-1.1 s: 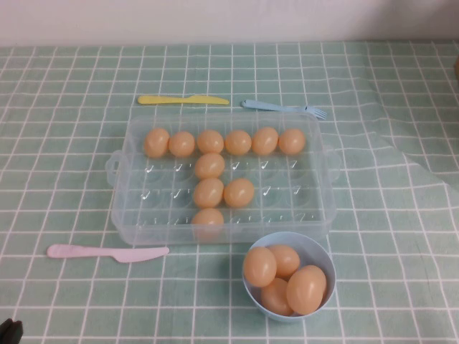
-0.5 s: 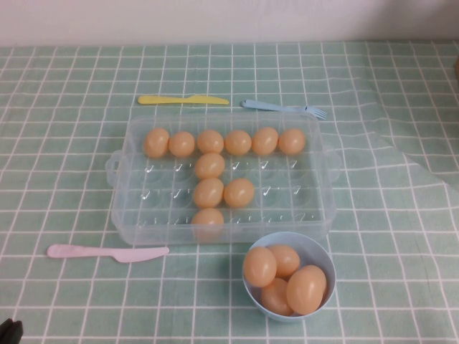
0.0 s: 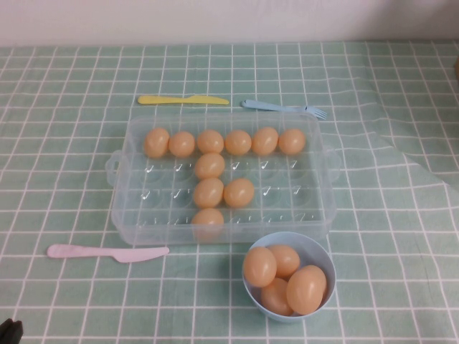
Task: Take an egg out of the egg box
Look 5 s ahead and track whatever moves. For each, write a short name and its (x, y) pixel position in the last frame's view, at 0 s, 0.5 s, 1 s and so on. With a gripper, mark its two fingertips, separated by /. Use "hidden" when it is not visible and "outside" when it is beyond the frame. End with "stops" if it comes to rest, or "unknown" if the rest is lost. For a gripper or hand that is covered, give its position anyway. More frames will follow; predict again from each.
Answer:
robot's right gripper: outside outside outside outside (453, 254)/(453, 254) (331, 232)/(331, 232) (260, 192)/(262, 188) (254, 206)/(257, 177) (242, 193)/(247, 166) (240, 201)/(242, 173) (239, 206)/(242, 179)

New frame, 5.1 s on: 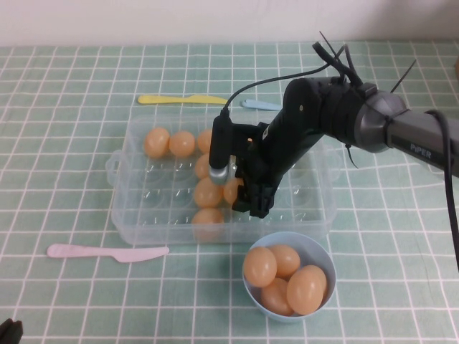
brown egg: (238, 192) hidden (301, 226) (298, 239) (297, 250) (298, 256) stops
robot's right gripper: (239, 206)/(242, 179) (240, 181)/(249, 159) (295, 203)/(321, 187) (287, 248)/(312, 233) (283, 255)/(307, 240) (282, 251)/(312, 232) (311, 254)/(313, 253) (402, 314)/(402, 314) (398, 292)/(398, 292) outside outside

